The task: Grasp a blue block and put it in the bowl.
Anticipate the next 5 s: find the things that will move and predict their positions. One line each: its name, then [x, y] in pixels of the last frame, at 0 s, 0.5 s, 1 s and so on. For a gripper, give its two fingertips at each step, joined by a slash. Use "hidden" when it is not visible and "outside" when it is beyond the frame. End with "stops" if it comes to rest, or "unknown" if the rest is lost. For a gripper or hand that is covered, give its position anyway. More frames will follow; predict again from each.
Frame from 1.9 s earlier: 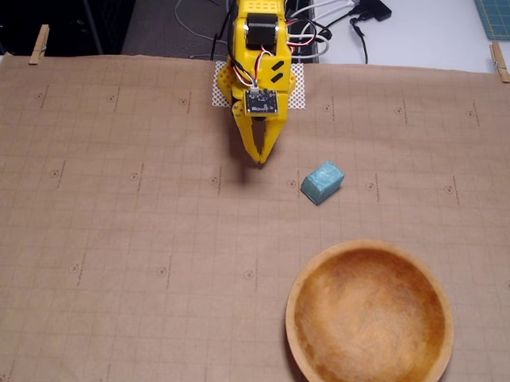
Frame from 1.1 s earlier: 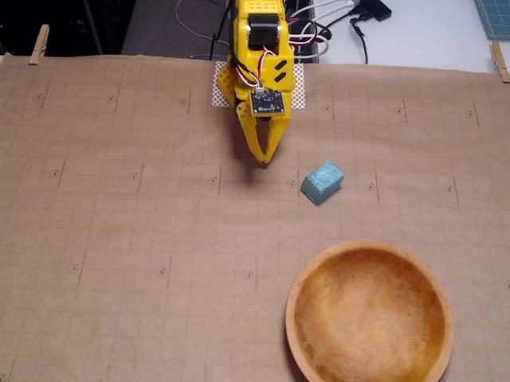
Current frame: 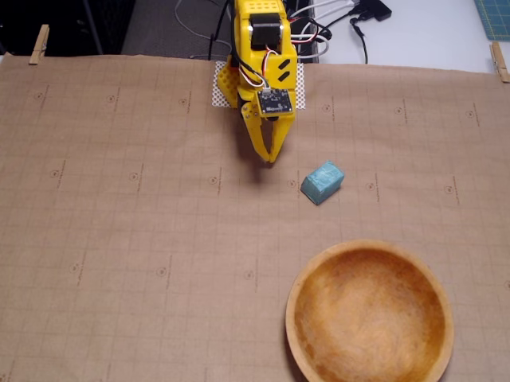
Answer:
gripper: [269, 163]/[269, 163] [275, 154]/[275, 154] [300, 105]/[300, 105] [329, 97]/[314, 104] [329, 98]/[280, 124] [324, 115]/[275, 142] [342, 140]/[295, 168] [342, 158]/[296, 186] [337, 167]/[292, 195] [336, 163]/[279, 198] [340, 178]/[282, 213]

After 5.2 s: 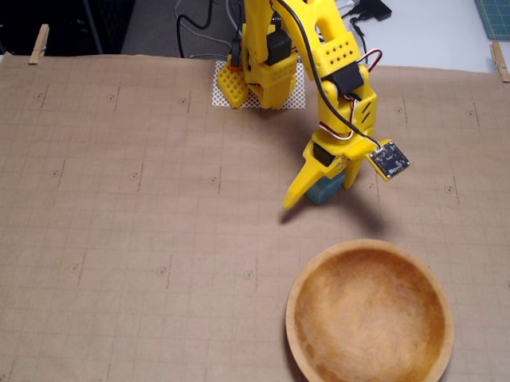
blue block: [323, 182] [323, 182] [323, 182] [326, 181] [331, 180] [334, 177] [331, 135] [296, 123] [327, 179] [358, 236] [376, 286]
gripper: [345, 183]/[286, 218] [338, 175]/[280, 210] [333, 170]/[275, 204] [332, 176]/[303, 193] [332, 177]/[312, 188] [337, 176]/[316, 188] [339, 145]/[313, 155] [307, 139]/[273, 142] [341, 205]/[306, 211] [381, 253]/[349, 263] [383, 297]/[353, 307]

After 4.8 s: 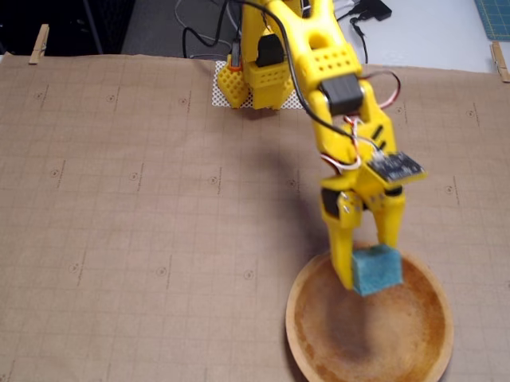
blue block: [376, 270] [376, 306] [381, 320] [378, 323] [373, 324] stops
gripper: [386, 280]/[355, 290] [389, 309]/[360, 320] [391, 322]/[365, 333] [388, 324]/[356, 336] [391, 320]/[342, 340] [391, 315]/[321, 342] [402, 282]/[321, 312] [388, 196]/[294, 224] [347, 117]/[246, 136] [314, 93]/[220, 105] [295, 117]/[240, 121]

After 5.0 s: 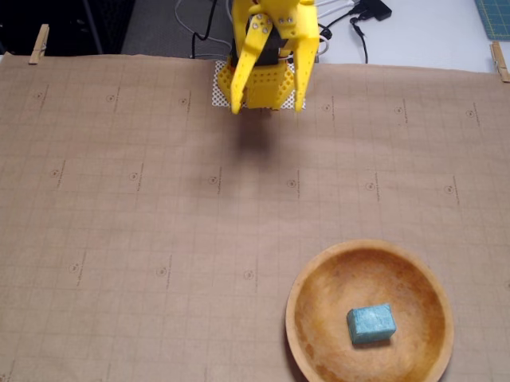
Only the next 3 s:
gripper: [295, 117]/[240, 121] [283, 131]/[266, 131] [277, 142]/[277, 142] [261, 155]/[261, 155] [259, 167]/[259, 167] [258, 170]/[258, 170] [258, 164]/[258, 164]

